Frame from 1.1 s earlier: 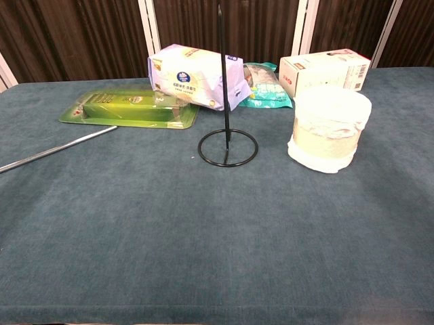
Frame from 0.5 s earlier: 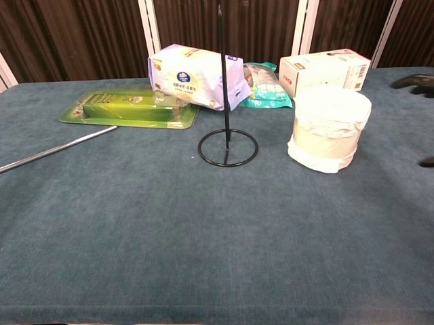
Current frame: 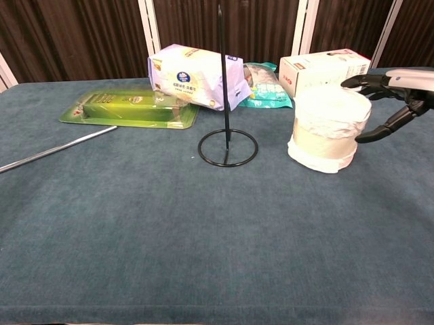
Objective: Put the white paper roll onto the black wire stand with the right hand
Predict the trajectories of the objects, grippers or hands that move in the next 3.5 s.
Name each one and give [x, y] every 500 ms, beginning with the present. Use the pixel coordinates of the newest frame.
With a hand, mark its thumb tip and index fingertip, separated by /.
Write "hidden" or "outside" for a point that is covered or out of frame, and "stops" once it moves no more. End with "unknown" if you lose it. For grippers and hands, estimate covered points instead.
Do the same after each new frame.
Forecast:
white paper roll: [328, 129] [329, 121] [327, 69] [323, 1] hidden [225, 8] [225, 58] [220, 121]
right robot hand: [356, 139]/[341, 85] [340, 124]/[333, 79] [336, 112]/[332, 73] outside outside outside outside outside

